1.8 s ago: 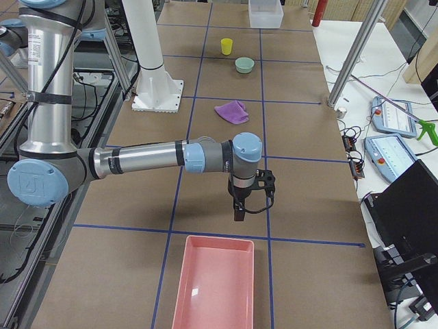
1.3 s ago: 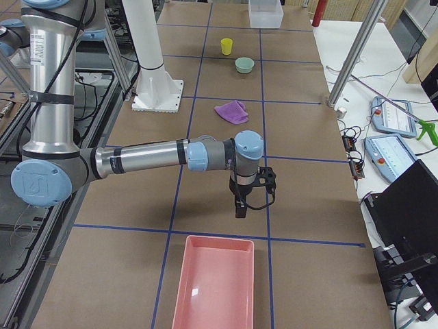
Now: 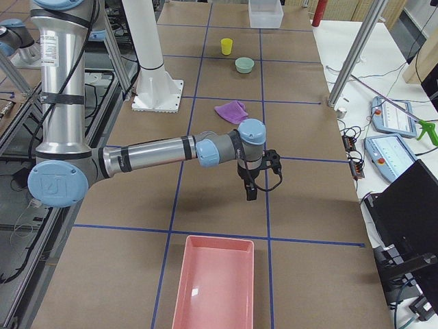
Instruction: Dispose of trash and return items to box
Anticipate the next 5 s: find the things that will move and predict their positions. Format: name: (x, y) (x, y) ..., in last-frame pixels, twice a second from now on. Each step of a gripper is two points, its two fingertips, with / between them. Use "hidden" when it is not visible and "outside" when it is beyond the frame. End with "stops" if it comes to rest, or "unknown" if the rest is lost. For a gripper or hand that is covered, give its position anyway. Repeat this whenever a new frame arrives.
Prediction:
yellow cup: (227, 47) (227, 47) (227, 47) (227, 47) (227, 47) (227, 46) (228, 42) (237, 31) (254, 15) (266, 5) (265, 9)

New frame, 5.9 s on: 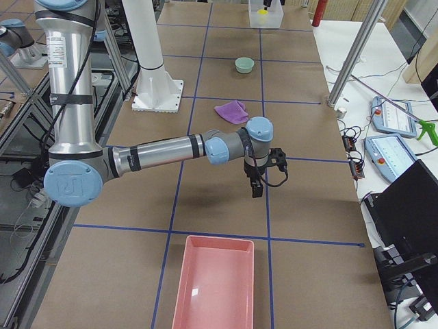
mint green bowl: (244, 65) (244, 65) (244, 65) (244, 65) (243, 65) (242, 65) (251, 43) (261, 19) (263, 9) (262, 6) (260, 2)
left gripper: (266, 11)/(266, 10) (267, 11)/(267, 10) (265, 18)/(265, 17) (252, 38)/(252, 36) (249, 49)/(249, 48) (245, 60)/(245, 59) (253, 39)/(253, 37) (263, 15)/(263, 14) outside outside outside

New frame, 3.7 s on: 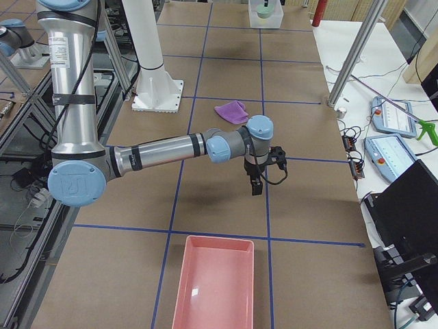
mint green bowl: (264, 11) (263, 8) (261, 5) (260, 3) (260, 7) (260, 10) stops
right gripper: (257, 195)/(257, 192) (257, 194)/(257, 192) (258, 194)/(258, 191) (258, 194)/(258, 191) (258, 194)/(258, 191) (258, 193)/(258, 191) (255, 180)/(255, 177) (250, 159)/(250, 157) (245, 138)/(245, 136) (236, 119)/(235, 117) (230, 108)/(229, 106)

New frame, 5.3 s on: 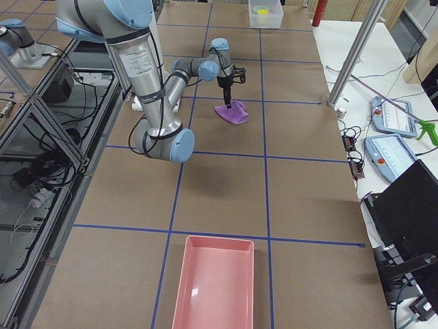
purple cloth: (233, 112) (234, 112) (235, 112) (237, 112) (246, 116) (252, 130) (246, 178) (240, 225) (233, 247) (226, 256) (219, 265)
right gripper: (229, 108)/(228, 106) (232, 107)/(231, 105) (235, 105)/(234, 103) (238, 104)/(237, 102) (248, 107)/(247, 105) (256, 121)/(255, 118) (256, 171)/(255, 169) (255, 222)/(255, 219) (249, 246)/(249, 243) (241, 258)/(241, 255) (232, 270)/(232, 267)

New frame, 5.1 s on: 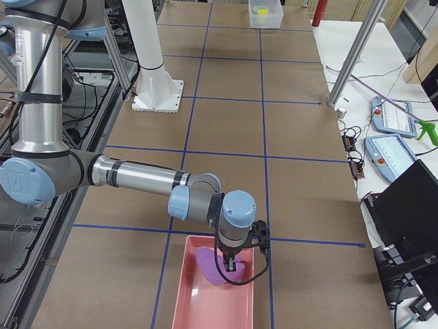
right gripper: (231, 271)/(231, 269) (252, 251)/(252, 248) (252, 244)/(252, 241) (249, 241)/(249, 238) (247, 240)/(247, 237) (246, 239)/(246, 236) (247, 236)/(247, 233) (248, 233)/(248, 230) (247, 235)/(247, 232) (245, 237)/(245, 235) (243, 239)/(243, 237)

